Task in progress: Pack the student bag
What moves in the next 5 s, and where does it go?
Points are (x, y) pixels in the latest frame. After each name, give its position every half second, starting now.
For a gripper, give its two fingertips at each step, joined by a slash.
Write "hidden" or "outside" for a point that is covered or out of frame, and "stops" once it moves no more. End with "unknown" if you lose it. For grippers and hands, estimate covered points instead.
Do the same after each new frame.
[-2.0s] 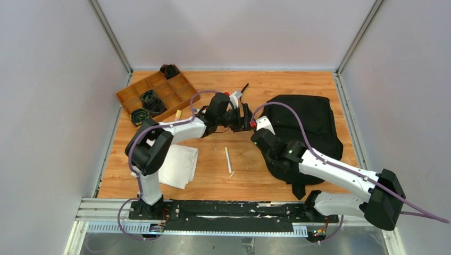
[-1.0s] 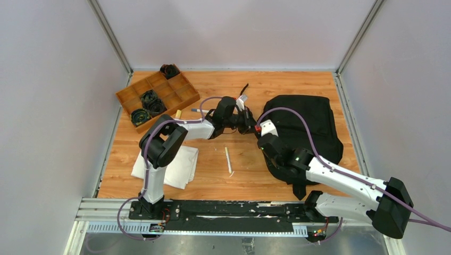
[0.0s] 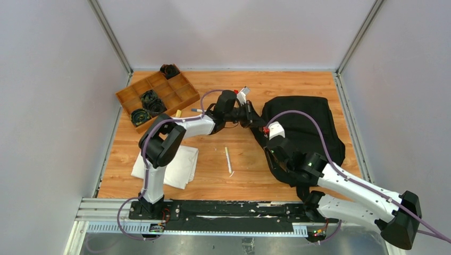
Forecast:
white pen with pale yellow cap: (228, 160) (228, 160) (228, 160) (228, 160) (228, 160) (228, 160) (227, 160) (226, 161) (225, 161) (265, 145) (303, 134)
robot's left gripper: (266, 123)/(266, 123) (266, 120)/(267, 120) (247, 109)/(257, 108) (202, 120)/(219, 120) (185, 127)/(205, 126) (179, 129)/(199, 125) (174, 131)/(193, 125) (176, 130)/(194, 124) (182, 128)/(200, 123) (223, 101)/(239, 104) (274, 109)/(288, 117)
robot's right gripper: (271, 155)/(271, 155) (269, 157)/(276, 154) (264, 149)/(277, 144) (253, 143)/(267, 137) (240, 146)/(251, 141) (232, 158)/(241, 154) (227, 164)/(237, 161) (222, 160)/(233, 157) (225, 160)/(225, 160) (254, 137)/(254, 137) (306, 133)/(306, 133)

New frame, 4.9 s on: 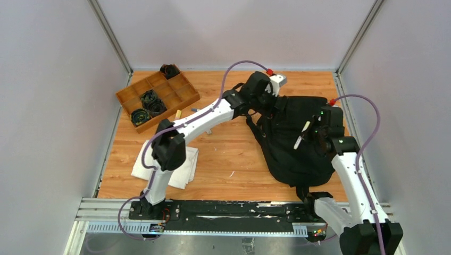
black backpack: (300, 141) (305, 145) stops
white pen with pale yellow cap: (302, 135) (312, 127) (321, 126) (332, 137) (333, 142) (331, 144) (329, 144) (330, 144) (326, 139) (312, 139) (303, 139)
robot's left gripper: (272, 110)/(286, 118) (277, 133)/(288, 140) (292, 150)/(302, 159) (300, 128)/(312, 144) (287, 138)/(298, 152) (293, 126)/(306, 138) (294, 130)/(306, 143) (296, 134)/(308, 147) (302, 137)/(303, 138) (299, 131)/(299, 131) (298, 133)/(298, 133)
robot's right gripper: (302, 134)/(302, 134) (322, 122)/(322, 122) (319, 126)/(319, 126) (336, 136)/(336, 136) (337, 142)/(337, 142) (331, 141)/(331, 141) (331, 142)/(331, 142) (333, 144)/(333, 144) (330, 138)/(330, 138) (312, 138)/(312, 138) (304, 139)/(304, 139)

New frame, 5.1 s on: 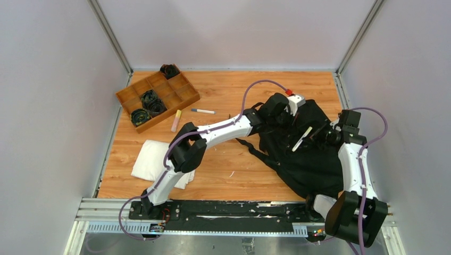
robot's right gripper: (304, 139)/(304, 139) (304, 131)/(304, 131) (302, 135)/(303, 138) (299, 137)/(300, 139) (298, 135)/(301, 140) (294, 143)/(294, 143) (292, 142)/(297, 145) (296, 145)/(296, 145) (307, 133)/(307, 133) (297, 123)/(304, 131) (303, 133)/(310, 138)

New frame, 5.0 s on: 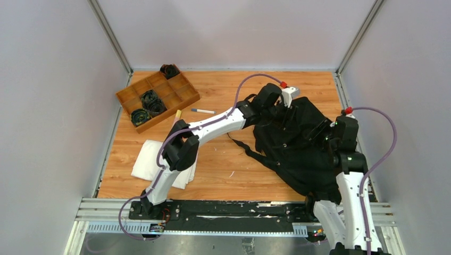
small grey-white eraser: hidden (208, 129) (208, 129) (208, 129) (225, 129) (255, 125) (257, 129) (264, 131) (303, 137) (300, 140) hidden
robot's left gripper: (293, 127)/(299, 131) (260, 114)/(271, 119) (201, 123)/(216, 123) (204, 130)/(210, 128) (225, 122)/(227, 122) (256, 126)/(258, 127) (258, 128)/(259, 129) (255, 125)/(263, 131) (248, 121)/(260, 128) (247, 122)/(259, 128) (226, 115)/(240, 116)
robot's right gripper: (304, 131)/(311, 137) (309, 124)/(319, 129) (303, 122)/(312, 128) (302, 123)/(311, 129) (288, 120)/(296, 124) (264, 121)/(271, 126) (260, 122)/(264, 125) (262, 128)/(262, 128) (308, 133)/(308, 133) (303, 136)/(303, 136) (299, 130)/(304, 135)

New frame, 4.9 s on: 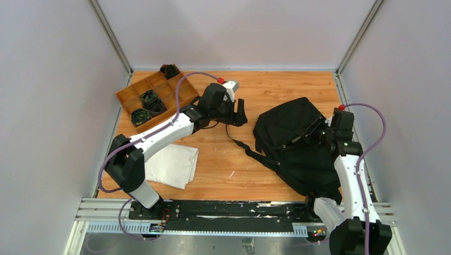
white marker with blue cap: hidden hidden (203, 111) (203, 111) (202, 127) (216, 137) (231, 129) (248, 126) (268, 125) (306, 137) (304, 145)
robot's left gripper: (233, 116)/(246, 119) (205, 119)/(221, 115) (199, 112)/(212, 102) (199, 114)/(205, 110) (203, 128)/(204, 127) (216, 134)/(217, 134) (233, 129)/(233, 130) (236, 129)/(237, 129) (231, 129)/(240, 132) (233, 125)/(244, 129) (232, 124)/(243, 128)
robot's right gripper: (298, 131)/(304, 137) (305, 129)/(309, 132) (304, 130)/(307, 132) (302, 129)/(305, 132) (301, 128)/(305, 131) (296, 125)/(300, 127) (250, 126)/(256, 130) (240, 118)/(247, 122) (239, 118)/(239, 118) (317, 129)/(318, 130) (315, 135)/(315, 136)

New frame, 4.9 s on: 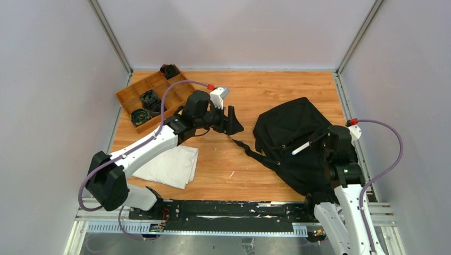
white marker with blue cap: (304, 147) (307, 137) (297, 142) stops
pink highlighter with yellow cap: (176, 120) (176, 120) (176, 120) (176, 120) (176, 120) (179, 120) (205, 122) (240, 123) (253, 124) (287, 130) (310, 138)
robot's left gripper: (232, 124)/(243, 128) (232, 124)/(243, 128) (233, 125)/(244, 129) (203, 125)/(219, 125) (168, 122)/(187, 123) (176, 129)/(185, 128) (195, 133)/(196, 133) (243, 135)/(245, 136) (246, 138)/(248, 139) (243, 130)/(255, 135) (246, 131)/(259, 135)
robot's right gripper: (314, 137)/(315, 138) (319, 128)/(320, 129) (304, 129)/(312, 138) (315, 119)/(326, 128) (309, 119)/(321, 127) (309, 119)/(321, 127) (305, 119)/(316, 125) (257, 122)/(267, 126) (249, 125)/(252, 126) (302, 123)/(302, 123) (312, 140)/(312, 141)

